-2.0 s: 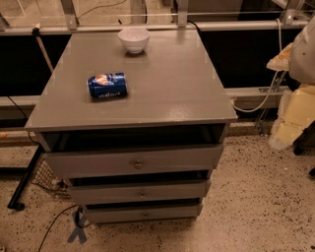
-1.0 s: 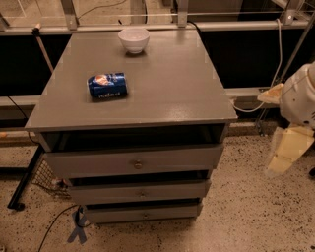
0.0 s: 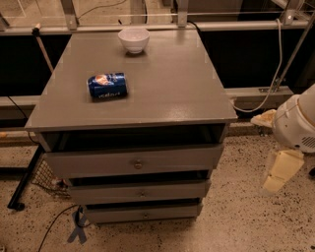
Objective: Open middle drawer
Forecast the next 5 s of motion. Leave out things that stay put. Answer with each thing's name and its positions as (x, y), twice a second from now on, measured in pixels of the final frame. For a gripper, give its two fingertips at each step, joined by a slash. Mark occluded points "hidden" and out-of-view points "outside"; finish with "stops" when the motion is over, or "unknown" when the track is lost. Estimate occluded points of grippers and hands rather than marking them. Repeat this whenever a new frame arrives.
robot gripper: (251, 121)/(265, 193) (247, 142)/(257, 214) (240, 155)/(248, 224) (231, 165)/(236, 230) (223, 174)/(225, 236) (213, 175)/(216, 236) (202, 177)/(206, 236) (198, 179)/(202, 234) (193, 179)/(197, 232) (189, 180)/(191, 230) (185, 178)/(187, 228)

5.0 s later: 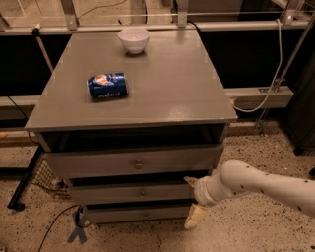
gray wooden drawer with knob: (140, 188) (140, 188) (140, 188) (140, 188) (140, 188) (140, 189) (140, 191) (140, 193) (140, 195) (140, 200) (140, 203)
robot gripper: (185, 178)/(187, 228) (181, 176)/(184, 224) (180, 173)/(182, 220) (179, 171)/(180, 216) (175, 173)/(176, 210) (175, 175)/(174, 202) (174, 179)/(173, 194) (174, 183)/(174, 198) (175, 187)/(175, 201) (176, 194)/(175, 210) (176, 200)/(176, 216)

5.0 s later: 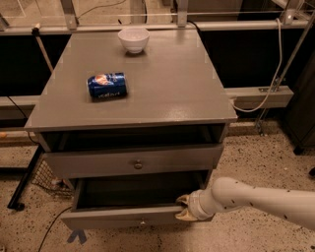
robot gripper: (176, 200)/(176, 216) (176, 200)/(176, 216) (176, 200)/(176, 216) (176, 200)/(176, 216) (176, 200)/(176, 216) (176, 200)/(176, 216) (176, 200)/(176, 216) (176, 200)/(176, 216) (176, 200)/(176, 216) (176, 198)/(176, 222) (175, 188)/(180, 236)

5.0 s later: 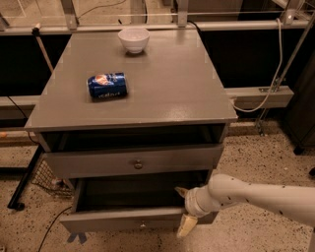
gray wooden drawer with knob: (140, 205) (140, 205) (140, 205) (140, 204) (140, 204) (140, 205) (140, 209) (140, 215) (141, 221) stops
robot gripper: (175, 188)/(180, 236) (173, 189)/(176, 230) (171, 198)/(172, 220) (171, 200)/(172, 217) (171, 202)/(172, 217) (172, 204)/(172, 220) (172, 211)/(173, 226) (173, 220)/(174, 238) (176, 232)/(175, 250) stops

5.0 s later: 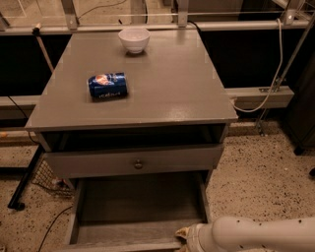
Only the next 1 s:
robot gripper: (176, 234)/(176, 250) (177, 226)/(178, 250) (178, 216)/(181, 250)

